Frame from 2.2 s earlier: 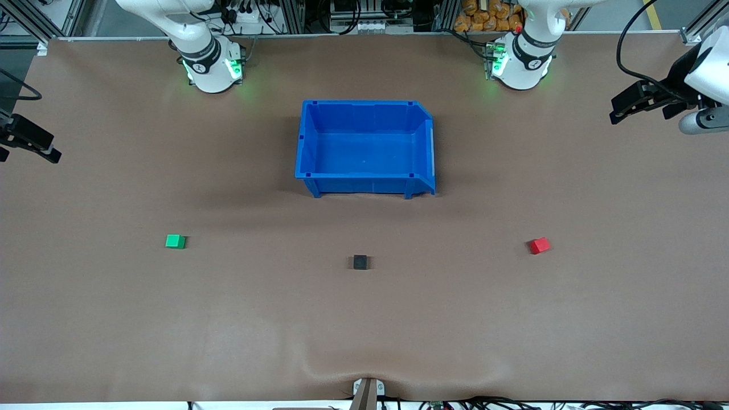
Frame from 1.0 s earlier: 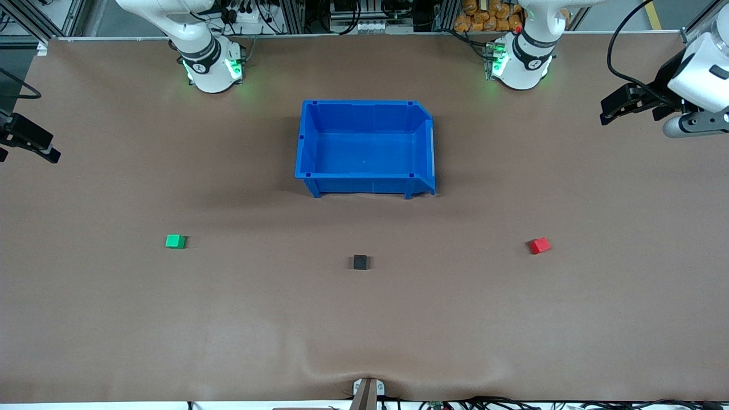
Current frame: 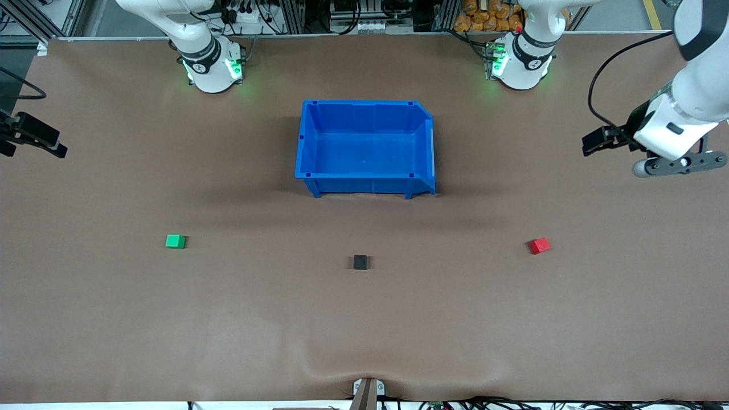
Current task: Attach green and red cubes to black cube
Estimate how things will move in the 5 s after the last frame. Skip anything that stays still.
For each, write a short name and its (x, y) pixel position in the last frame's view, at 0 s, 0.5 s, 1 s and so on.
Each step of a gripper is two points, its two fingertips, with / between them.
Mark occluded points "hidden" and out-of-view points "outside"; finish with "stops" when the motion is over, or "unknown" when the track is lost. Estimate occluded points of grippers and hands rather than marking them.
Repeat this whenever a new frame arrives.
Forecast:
robot's left gripper: (589, 156)/(632, 150) (566, 165)/(608, 162) (561, 167)/(601, 163) (545, 186)/(581, 181) (533, 207)/(565, 199) (544, 232)/(572, 220) (540, 246)/(566, 233) (535, 252)/(559, 240) (534, 256)/(558, 244) (534, 255)/(554, 245) (535, 253)/(547, 247)
robot's right gripper: (17, 153)/(64, 154) (52, 177)/(94, 177) (66, 186)/(106, 187) (90, 192)/(129, 191) (84, 202)/(122, 202) (82, 226)/(121, 226) (83, 228)/(121, 229) (100, 246)/(133, 250) (134, 247)/(163, 250) (149, 245)/(178, 244) (164, 239)/(193, 239)

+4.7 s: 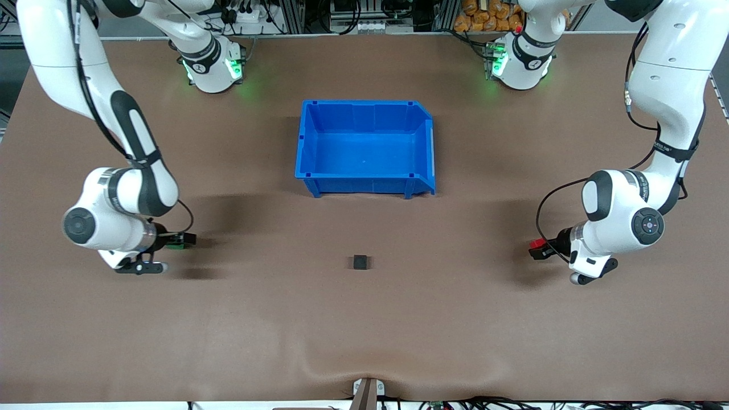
green cube: (175, 241) (176, 241) (176, 241) (177, 243) (182, 259) (186, 271) hidden hidden hidden hidden hidden
red cube: (539, 245) (527, 251) (516, 257) (501, 262) (468, 266) (435, 268) (408, 266) (392, 265) (374, 261) stops
robot's left gripper: (534, 254)/(552, 245) (536, 253)/(546, 248) (531, 262)/(540, 254) (499, 268)/(505, 257) (472, 274)/(475, 262) (435, 273)/(436, 259) (408, 270)/(408, 258) (392, 270)/(391, 257) (373, 264)/(372, 252) (374, 268)/(373, 249) (401, 277)/(400, 245)
robot's right gripper: (164, 241)/(193, 241) (161, 238)/(189, 238) (165, 234)/(191, 235) (172, 237)/(184, 236) (160, 259)/(172, 253) (199, 271)/(207, 258) (258, 268)/(261, 255) (289, 277)/(291, 263) (316, 273)/(318, 261) (319, 273)/(321, 261) (327, 276)/(330, 263)

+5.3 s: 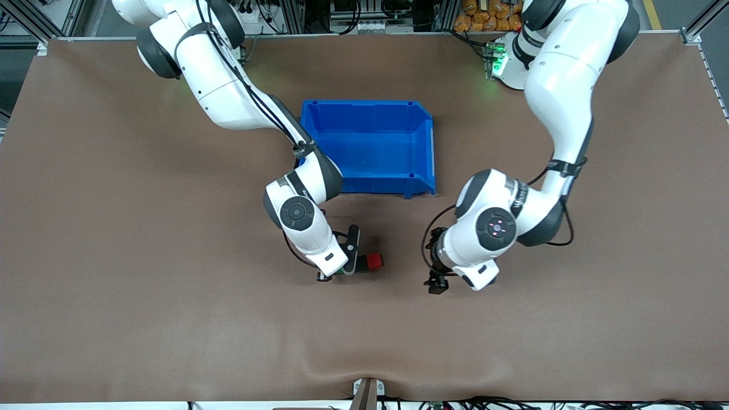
robot's left gripper: (428, 279)/(429, 246) (475, 261)/(486, 226) (528, 217)/(552, 185) (568, 186)/(603, 160) (601, 162)/(641, 140) (623, 160)/(665, 142) (611, 158)/(654, 143) (592, 145)/(635, 132) (600, 145)/(642, 133) (602, 160)/(647, 154) (592, 146)/(636, 141)
robot's right gripper: (332, 273)/(334, 260) (339, 272)/(341, 259) (342, 273)/(346, 252) (335, 275)/(342, 246) (288, 289)/(303, 258) (163, 288)/(195, 259) (56, 243)/(99, 218) (50, 178)/(95, 167) (40, 151)/(85, 148) (20, 140)/(66, 141) (19, 140)/(65, 140)

